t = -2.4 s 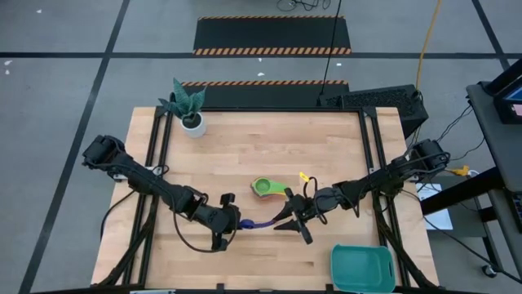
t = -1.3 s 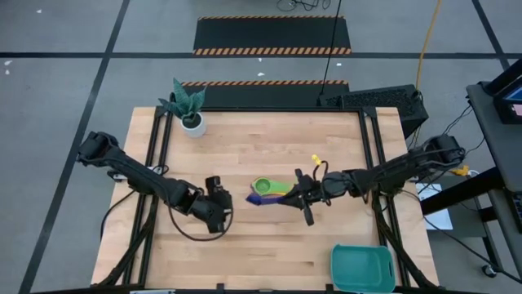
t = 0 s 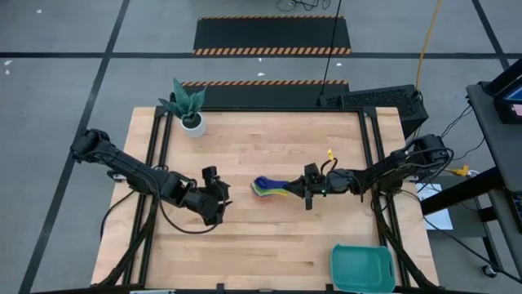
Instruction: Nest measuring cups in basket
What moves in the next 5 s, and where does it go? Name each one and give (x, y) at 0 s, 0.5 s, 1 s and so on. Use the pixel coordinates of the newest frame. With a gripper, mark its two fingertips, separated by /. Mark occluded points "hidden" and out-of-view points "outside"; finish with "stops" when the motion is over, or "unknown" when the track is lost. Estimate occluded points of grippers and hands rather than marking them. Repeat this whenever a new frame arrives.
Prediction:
robot's left gripper: (230, 186)/(232, 201) (231, 186)/(232, 201) (230, 186)/(232, 201) (230, 186)/(232, 201) (230, 186)/(232, 201) (231, 187)/(233, 201) (241, 185)/(244, 200) (254, 166)/(258, 180) (278, 170)/(280, 186) (281, 173)/(281, 194) (279, 178)/(279, 198)
robot's right gripper: (282, 186)/(282, 186) (280, 190)/(280, 190) (281, 190)/(281, 190) (283, 189)/(283, 185) (283, 192)/(283, 187) (290, 190)/(292, 184) (298, 190)/(299, 182) (300, 193)/(301, 183) (300, 178)/(303, 169) (306, 178)/(308, 168) (310, 178)/(312, 169)

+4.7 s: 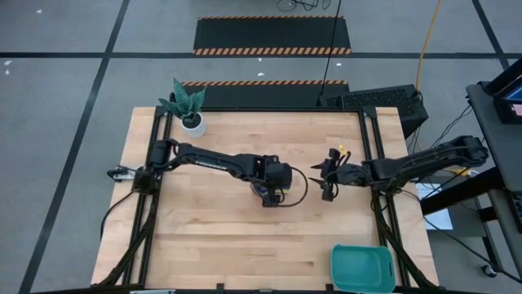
blue measuring cup: (271, 185) (271, 185) hidden hidden hidden hidden (264, 195) (270, 201) (281, 212) (295, 221) (297, 225)
stack of nested colorful measuring cups: (268, 189) (268, 189) (268, 189) (266, 189) (265, 191) (263, 194) (261, 197) (266, 204) (278, 215) (293, 225) (295, 229)
robot's left gripper: (279, 174)/(279, 195) (279, 180)/(279, 200) (281, 179)/(281, 200) (280, 184)/(280, 200) (279, 189)/(279, 197) (275, 187)/(275, 203) (273, 191)/(273, 200) (282, 198)/(282, 206) (297, 207)/(297, 216) (312, 216)/(313, 226) (316, 221)/(317, 231)
robot's right gripper: (309, 177)/(311, 167) (310, 180)/(312, 170) (310, 182)/(311, 172) (310, 189)/(311, 179) (310, 192)/(311, 182) (310, 192)/(310, 182) (308, 194)/(308, 184) (301, 208)/(299, 197) (305, 217)/(305, 210) (318, 226)/(320, 222) (317, 233)/(319, 228)

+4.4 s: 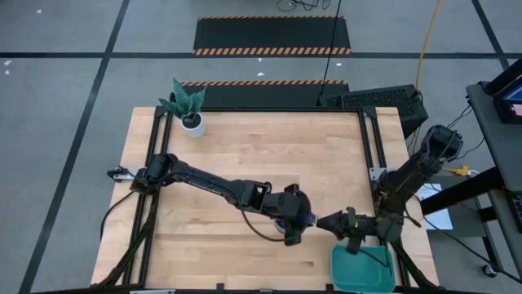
blue measuring cup: (294, 220) (297, 224) (299, 227) (300, 230) (300, 232) (305, 232) (322, 239) (334, 248) (341, 255) (343, 258) (328, 242)
stack of nested colorful measuring cups: (292, 224) (295, 228) (298, 233) (299, 236) (299, 236) (305, 237) (321, 246) (334, 256) (341, 263) (344, 265) (328, 248)
teal plastic basket: (362, 269) (362, 269) (362, 269) (362, 269) (362, 269) (362, 269) (362, 269) (362, 269) (363, 269) (360, 268) (342, 262)
robot's left gripper: (312, 215)/(312, 224) (316, 220)/(317, 230) (312, 228)/(313, 238) (312, 226)/(313, 236) (309, 225)/(310, 235) (310, 214)/(315, 239) (317, 215)/(322, 240) (318, 223)/(322, 244) (318, 222)/(322, 242) stops
robot's right gripper: (316, 224)/(318, 220) (319, 232)/(321, 227) (313, 231)/(313, 227) (308, 231)/(308, 227) (307, 233)/(307, 231) (315, 234)/(314, 232) (339, 238)/(339, 236) (365, 256)/(365, 253) (375, 261)/(374, 258) (365, 257)/(365, 255) (347, 245)/(347, 243)

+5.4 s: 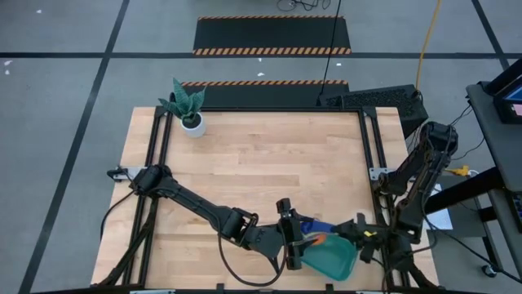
blue measuring cup: (313, 226) (316, 231) (319, 235) (320, 238) (313, 230) (313, 229) (315, 228) (319, 230) (321, 232) stops
stack of nested colorful measuring cups: (314, 232) (317, 236) (319, 240) (320, 243) (313, 233) (313, 231) (315, 229) (318, 230) stops
teal plastic basket: (325, 252) (326, 252) (326, 251) (325, 250) (318, 246) (318, 242) (319, 241) (322, 241) stops
robot's left gripper: (314, 220)/(318, 239) (312, 220)/(316, 239) (312, 218)/(316, 238) (312, 217)/(316, 236) (312, 217)/(316, 236) (311, 217)/(315, 236) (311, 216)/(315, 236) (311, 216)/(315, 235) (311, 216)/(315, 235) (311, 216)/(315, 235) (312, 197)/(316, 216)
robot's right gripper: (333, 232)/(333, 230) (343, 243)/(343, 241) (349, 251)/(349, 249) (336, 242)/(336, 241) (328, 237)/(327, 236) (327, 238)/(327, 236) (329, 242)/(328, 238) (330, 247)/(328, 242) (336, 258)/(330, 249) (341, 253)/(335, 243) (347, 230)/(343, 224)

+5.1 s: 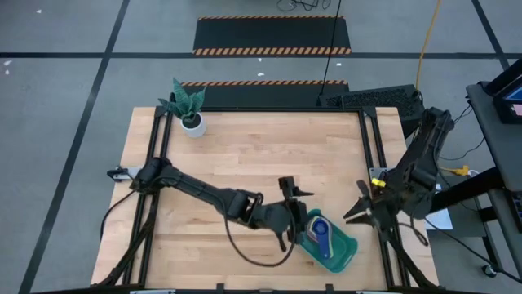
blue measuring cup: (322, 235) (322, 235) (322, 235) (324, 237) (328, 241) (334, 248) (334, 248) (336, 249) (337, 249) stops
stack of nested colorful measuring cups: (320, 234) (320, 234) (320, 234) (321, 234) (325, 238) (331, 244) (332, 245) (333, 245) (334, 246) stops
teal plastic basket: (326, 241) (326, 241) (326, 241) (330, 243) (336, 246) (344, 251) (345, 251) (346, 252) (347, 252) stops
robot's left gripper: (313, 194)/(316, 212) (302, 195)/(306, 209) (294, 219)/(296, 224) (295, 222)/(296, 226) (303, 231)/(305, 235) (309, 253)/(310, 257) (310, 244)/(311, 248) (314, 252)/(314, 256) (314, 255)/(314, 260) (307, 243)/(308, 249) (302, 243)/(303, 248)
robot's right gripper: (347, 224)/(345, 219) (348, 212)/(348, 212) (348, 216)/(348, 216) (348, 217)/(348, 217) (348, 217)/(348, 217) (345, 222)/(345, 222) (344, 227)/(344, 227) (349, 233)/(349, 233) (344, 226)/(344, 226) (317, 232)/(317, 232) (311, 241)/(311, 241)

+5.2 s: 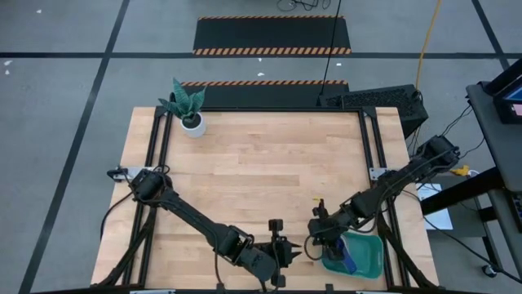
blue measuring cup: (343, 251) (346, 254) (350, 258) stops
stack of nested colorful measuring cups: (339, 247) (343, 251) (346, 255) stops
teal plastic basket: (352, 254) (357, 256) (361, 258) stops
robot's left gripper: (301, 246)/(302, 251) (301, 246)/(302, 251) (303, 242)/(304, 247) (309, 222)/(310, 227) (313, 211)/(313, 216) (285, 180)/(287, 185) (260, 171)/(261, 175) (257, 168)/(259, 172) (253, 169)/(254, 173) (249, 170)/(250, 175) (242, 172)/(243, 176)
robot's right gripper: (314, 244)/(314, 244) (324, 257)/(324, 257) (325, 263)/(325, 263) (321, 233)/(321, 233) (331, 210)/(331, 210) (332, 195)/(332, 195) (328, 193)/(328, 193) (325, 192)/(325, 192) (326, 192)/(326, 192) (324, 181)/(324, 181) (324, 179)/(324, 179)

